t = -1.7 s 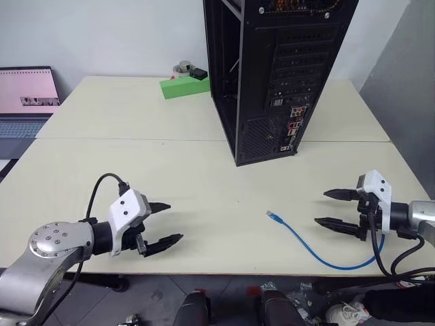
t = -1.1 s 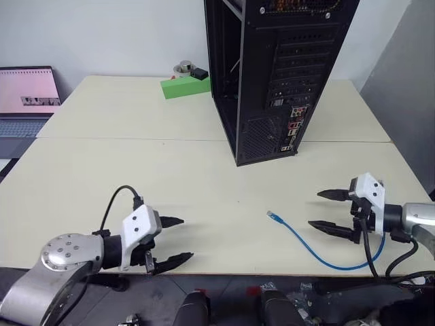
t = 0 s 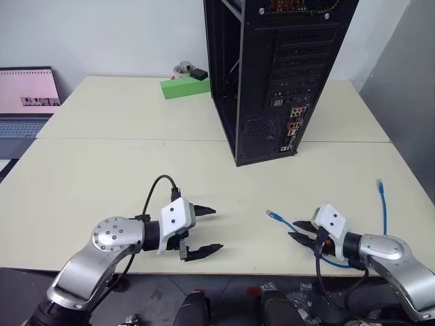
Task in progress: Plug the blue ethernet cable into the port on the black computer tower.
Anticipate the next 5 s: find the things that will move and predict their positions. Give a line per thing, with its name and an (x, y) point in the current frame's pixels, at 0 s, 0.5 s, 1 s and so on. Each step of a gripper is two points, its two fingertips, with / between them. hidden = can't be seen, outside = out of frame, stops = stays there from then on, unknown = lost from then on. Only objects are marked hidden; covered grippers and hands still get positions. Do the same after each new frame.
blue ethernet cable: (338, 234) (325, 225) (314, 218) (313, 217) (311, 218) (308, 217) (309, 213) (310, 213) (315, 214) (335, 201) (344, 188)
left gripper: (216, 211)/(224, 245) (227, 204)/(234, 235) (236, 200)/(241, 226) (236, 214)/(237, 220) (234, 214)/(234, 220) (233, 208)/(231, 214) (236, 197)/(233, 206) (237, 196)/(234, 206) (232, 192)/(235, 209) (233, 162)/(258, 181) (240, 147)/(275, 161)
right gripper: (292, 223)/(287, 232) (275, 219)/(273, 225) (261, 216)/(261, 219) (259, 215)/(258, 219) (264, 206)/(262, 219) (261, 195)/(254, 217) (242, 198)/(236, 212) (238, 201)/(236, 205) (246, 200)/(245, 204) (281, 166)/(279, 170) (299, 139)/(296, 142)

